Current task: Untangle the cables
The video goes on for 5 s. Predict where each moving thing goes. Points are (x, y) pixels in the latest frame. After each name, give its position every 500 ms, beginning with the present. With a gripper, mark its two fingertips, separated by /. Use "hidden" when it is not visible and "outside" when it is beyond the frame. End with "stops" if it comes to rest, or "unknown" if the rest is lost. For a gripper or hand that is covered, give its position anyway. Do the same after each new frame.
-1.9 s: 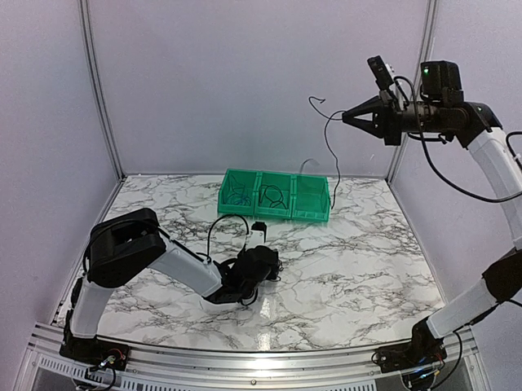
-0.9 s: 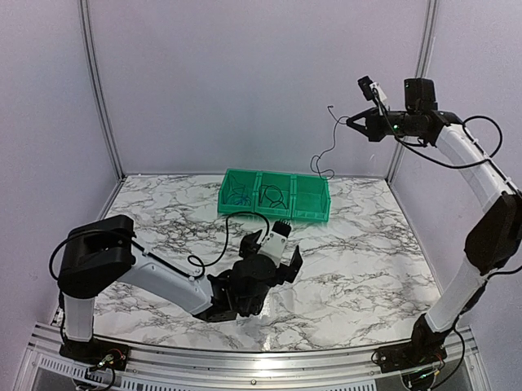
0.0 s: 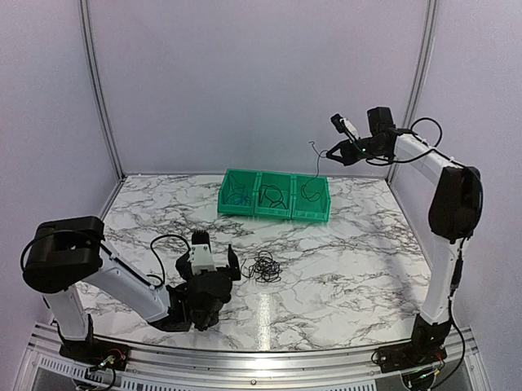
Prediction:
black cable: (314, 177) (307, 195) stops
black cable: (265, 268) (265, 268) (265, 268) (265, 268) (265, 268) (265, 268) (267, 267) (273, 263) (277, 258) (272, 259) (269, 262)
long knotted black cable: (263, 268) (263, 268) (263, 268) (263, 268) (263, 268) (264, 268) (267, 267) (273, 263) (276, 261) (272, 264) (268, 268)
robot's left gripper: (192, 250)/(229, 247) (186, 249)/(222, 245) (191, 246)/(227, 244) (224, 240)/(252, 247) (223, 253)/(250, 254) (222, 260)/(249, 260) (233, 260)/(259, 260) (240, 247)/(263, 243) (246, 253)/(266, 251) (222, 259)/(243, 259) (257, 246)/(274, 253)
robot's right gripper: (328, 156)/(328, 156) (317, 177)/(317, 177) (311, 192)/(316, 190) (322, 177)/(328, 174) (287, 231)/(290, 227) (269, 256)/(272, 249) (269, 255)/(269, 255) (268, 240)/(268, 240) (270, 229)/(270, 229) (275, 225)/(275, 225) (275, 226)/(275, 226)

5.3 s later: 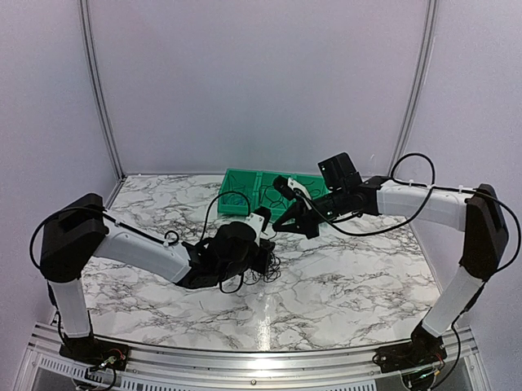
black cable: (268, 264) (293, 242) (289, 239) (284, 243) (281, 264) (277, 263) (277, 262) (280, 253) (282, 244) (291, 217) (319, 162)
long knotted black cable: (267, 270) (285, 262) (279, 258) (273, 257) (277, 264) (275, 262) (274, 263) (276, 267) (278, 271) (279, 270) (281, 261)
robot's left gripper: (269, 244)/(274, 246) (279, 248)/(280, 248) (279, 247)/(280, 247) (269, 244)/(269, 244) (274, 265)/(274, 265) (271, 265)/(271, 265) (265, 265)/(266, 265) (261, 262)/(267, 265) (272, 250)/(275, 251) (274, 254)/(277, 255) (276, 253)/(279, 254)
robot's right gripper: (275, 227)/(275, 227) (314, 186)/(314, 186) (329, 180)/(329, 180) (338, 202)/(340, 199) (309, 260)/(311, 243) (287, 276)/(288, 259) (283, 273)/(286, 260) (277, 264)/(277, 264) (278, 245)/(278, 244) (309, 158)/(309, 158) (360, 91)/(360, 91)

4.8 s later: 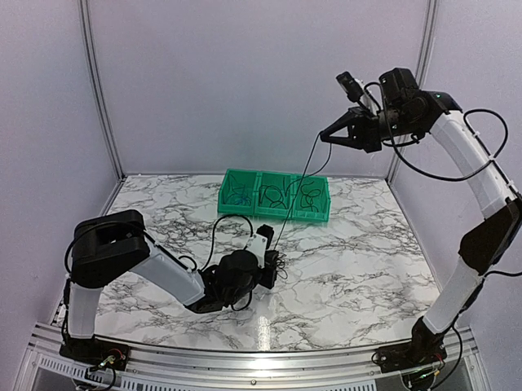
black cable: (299, 192) (343, 127) (340, 135) (323, 159) (301, 170) (280, 181) (275, 191) (274, 196) stops
robot's left gripper: (274, 253)/(276, 254) (275, 259)/(277, 260) (258, 260)/(272, 266) (237, 256)/(262, 266) (203, 261)/(236, 265) (200, 259)/(232, 261) (197, 258)/(230, 259) (197, 258)/(229, 259) (198, 258)/(231, 259) (240, 253)/(262, 257) (249, 262)/(264, 258)
robot's right gripper: (323, 136)/(323, 136) (372, 89)/(372, 88) (352, 114)/(351, 114) (320, 137)/(320, 137) (294, 141)/(294, 141) (283, 156)/(283, 156) (282, 178)/(282, 178) (276, 189)/(277, 189) (281, 189)/(288, 184) (300, 207)/(306, 198) (301, 231)/(304, 220)

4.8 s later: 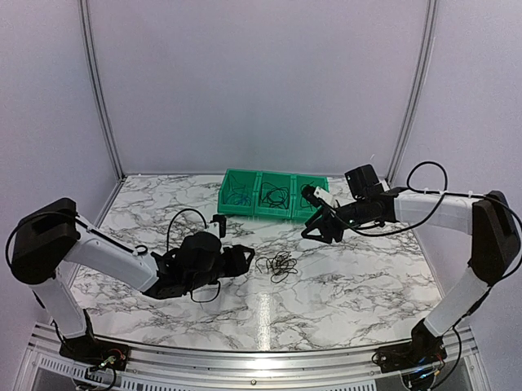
long knotted black cable: (279, 266) (279, 266) (278, 266) (274, 267) (259, 264) (234, 253) (207, 250) (166, 267) (222, 263) (224, 269) (227, 271)
robot's left gripper: (239, 255)/(254, 253) (251, 269)/(264, 265) (265, 261)/(266, 261) (254, 267)/(254, 267) (228, 260)/(228, 260) (160, 217)/(160, 217) (119, 179)/(119, 179) (146, 188)/(146, 188) (174, 232)/(174, 232) (165, 266)/(179, 264) (174, 263)/(194, 263)
robot's right gripper: (303, 235)/(307, 226) (301, 230)/(304, 219) (292, 243)/(295, 226) (273, 270)/(277, 253) (266, 269)/(267, 266) (251, 265)/(251, 262) (260, 266)/(263, 255) (268, 267)/(272, 256) (278, 243)/(282, 228) (250, 272)/(253, 256) (235, 270)/(237, 256)

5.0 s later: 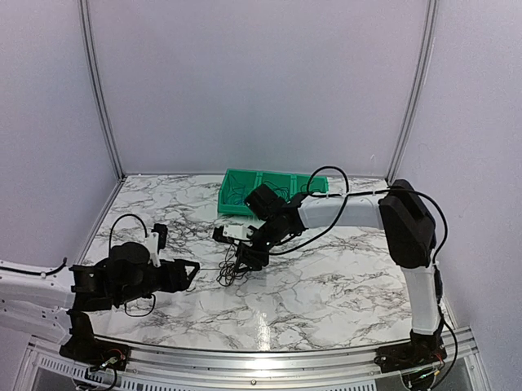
long knotted black cable: (228, 271) (228, 272) (228, 272) (229, 273) (235, 277) (241, 285) (247, 282) (260, 224) (277, 227) (322, 185) (352, 167)
robot's left gripper: (178, 265)/(198, 265) (219, 261)/(238, 266) (214, 258)/(233, 261) (196, 259)/(216, 260) (205, 259)/(223, 261) (231, 271)/(241, 274) (241, 272)/(241, 272) (237, 271)/(237, 271) (240, 258)/(240, 258) (230, 267)/(233, 267) (222, 265)/(233, 266)
robot's right gripper: (236, 271)/(238, 257) (246, 272)/(248, 257) (248, 262)/(251, 249) (234, 262)/(237, 256) (237, 258)/(237, 258) (239, 268)/(239, 268) (248, 257)/(248, 257) (288, 145)/(288, 145) (325, 126)/(325, 126) (359, 84)/(359, 84) (365, 73)/(365, 73)

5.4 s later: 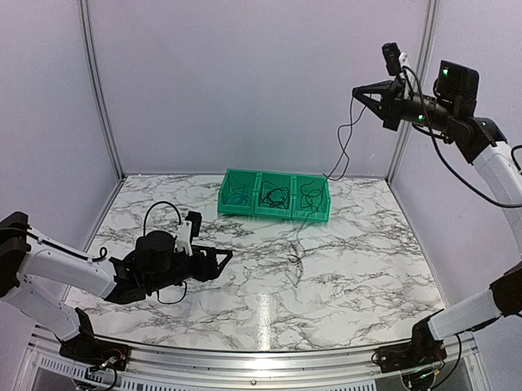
long knotted black cable: (320, 194) (283, 235) (283, 237) (296, 210) (305, 195) (293, 205) (279, 213) (278, 214) (299, 223) (305, 237) (299, 249)
robot's left gripper: (215, 251)/(232, 254) (226, 259)/(245, 263) (238, 254)/(255, 256) (235, 257)/(235, 257) (213, 272)/(213, 272) (197, 279)/(197, 279) (183, 276)/(183, 276) (168, 237)/(185, 237) (204, 257)/(222, 261) (250, 245)/(264, 248) (253, 245)/(253, 245)
robot's right gripper: (353, 92)/(353, 92) (324, 190)/(324, 190) (324, 192)/(324, 192) (343, 156)/(343, 156) (396, 97)/(396, 97) (421, 69)/(421, 69) (410, 83)/(410, 83) (372, 93)/(372, 93) (370, 101)/(370, 101) (341, 197)/(341, 197) (302, 246)/(305, 239)

